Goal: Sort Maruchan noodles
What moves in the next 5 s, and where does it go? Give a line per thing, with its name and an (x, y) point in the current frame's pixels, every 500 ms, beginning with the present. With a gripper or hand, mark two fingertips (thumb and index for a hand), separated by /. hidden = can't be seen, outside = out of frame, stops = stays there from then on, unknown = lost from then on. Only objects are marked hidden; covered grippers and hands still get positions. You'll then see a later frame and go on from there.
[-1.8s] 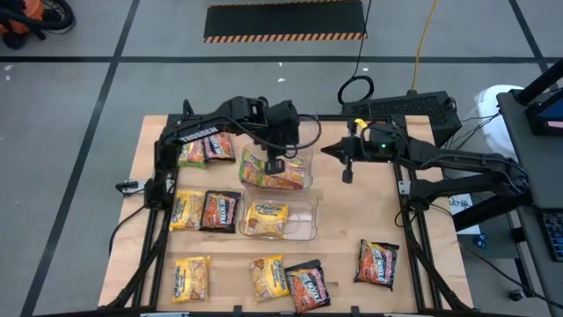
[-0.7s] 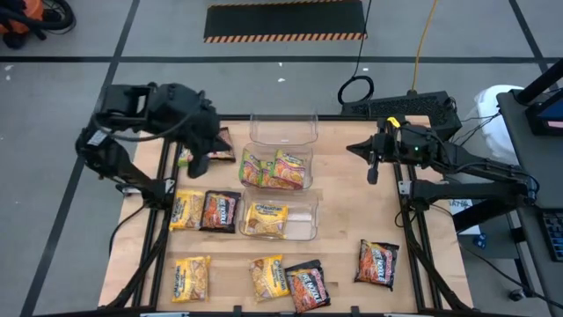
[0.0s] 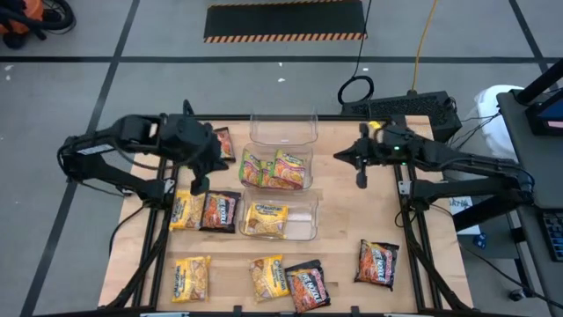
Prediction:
robot's left gripper: (229, 168)/(229, 169) (216, 177)/(216, 177) (191, 182)/(191, 182) (174, 181)/(174, 182) (175, 177)/(175, 177) (182, 178)/(182, 179) stops
robot's right gripper: (333, 156)/(333, 156) (305, 156)/(305, 156) (276, 152)/(276, 152) (273, 163)/(273, 163) (276, 165)/(276, 165) (293, 168)/(293, 168) (306, 177)/(306, 177) (295, 178)/(295, 178) (290, 171)/(290, 171) (289, 156)/(289, 156) (274, 150)/(274, 148)

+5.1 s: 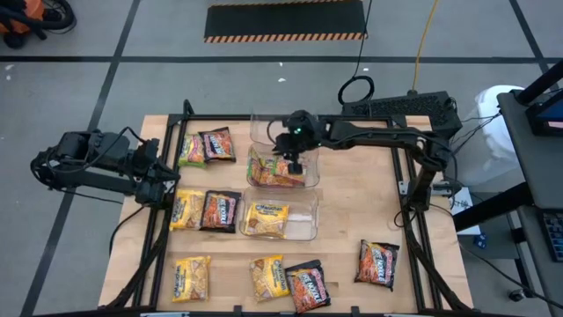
robot's left gripper: (183, 179)/(183, 179) (183, 179)/(183, 179) (183, 179)/(183, 179) (183, 179)/(183, 179) (183, 179)/(183, 179) (184, 179)/(184, 179) (184, 179)/(184, 179) (190, 182)/(190, 182) (197, 187)/(197, 187) (199, 188)/(200, 190) (203, 174)/(203, 180)
robot's right gripper: (273, 155)/(272, 152) (274, 155)/(273, 152) (273, 160)/(272, 158) (277, 166)/(276, 164) (275, 148)/(274, 146) (304, 131)/(305, 129) (319, 136)/(319, 133) stops

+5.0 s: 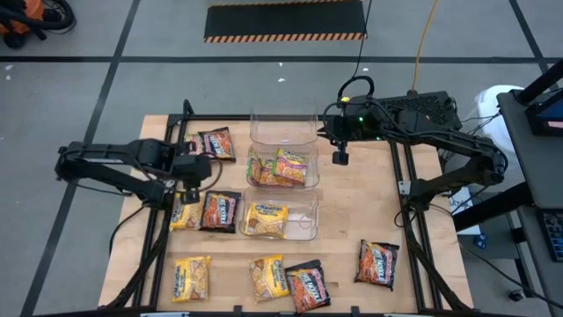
robot's left gripper: (203, 174)/(203, 180) (200, 170)/(200, 176) (209, 167)/(209, 172) (205, 164)/(207, 169) (208, 163)/(210, 167) (208, 157)/(209, 162) (209, 158)/(209, 163) (204, 162)/(204, 167) (205, 156)/(205, 161) (208, 160)/(208, 165) (213, 161)/(213, 166)

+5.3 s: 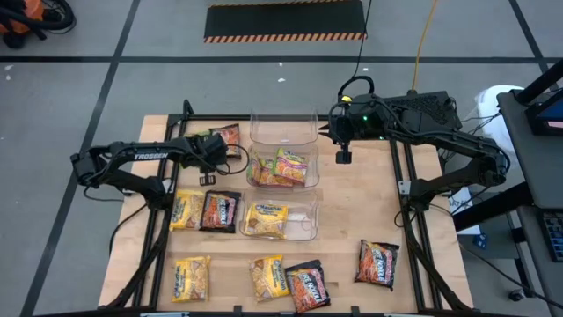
robot's left gripper: (212, 160)/(212, 165) (213, 159)/(214, 164) (213, 154)/(214, 159) (214, 155)/(214, 160) (213, 157)/(214, 162) (212, 157)/(213, 162) (212, 157)/(213, 161) (212, 160)/(212, 161) (209, 162)/(210, 162) (211, 152)/(211, 152) (207, 138)/(207, 138)

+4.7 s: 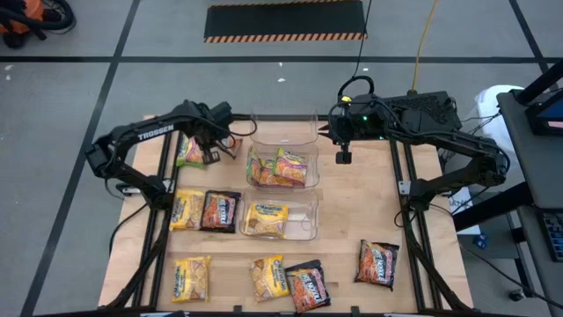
black and orange noodle packet: (224, 141) (214, 138) (209, 132) (207, 120) (213, 107) (230, 105) (251, 108) (266, 118) (262, 120) (259, 120) (260, 124)
robot's left gripper: (208, 145)/(208, 145) (207, 135)/(207, 135) (204, 126)/(204, 126) (202, 112)/(202, 112) (207, 87)/(207, 87) (222, 87)/(222, 87) (242, 89)/(242, 89) (259, 103)/(259, 103) (259, 105)/(259, 105) (258, 107)/(258, 107) (258, 110)/(258, 110)

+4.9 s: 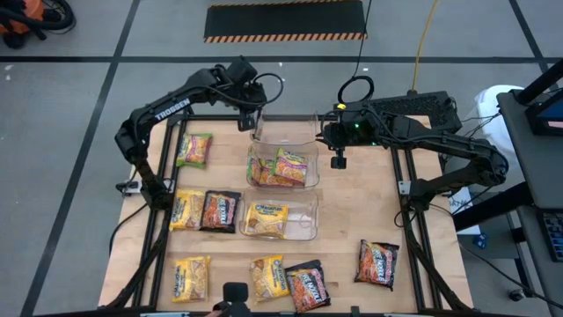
human hand: (226, 315)/(221, 312) outside outside outside outside (215, 309)/(206, 295) outside outside outside outside outside
robot's left gripper: (258, 110)/(258, 110) (260, 112)/(260, 112) (260, 113)/(260, 113) (258, 122)/(258, 122) (249, 118)/(249, 118) (245, 111)/(246, 113) (243, 110)/(243, 113) (223, 118)/(223, 121) (202, 137)/(203, 140) (197, 149)/(197, 152) (192, 159)/(192, 163)
robot's right gripper: (316, 139)/(316, 137) (316, 139)/(316, 137) (316, 139)/(316, 137) (316, 139)/(316, 137) (316, 139)/(316, 136) (316, 139)/(316, 136) (316, 134)/(316, 132) (324, 129)/(325, 127) (336, 138)/(337, 136) (354, 162)/(355, 161) (373, 179)/(375, 177)

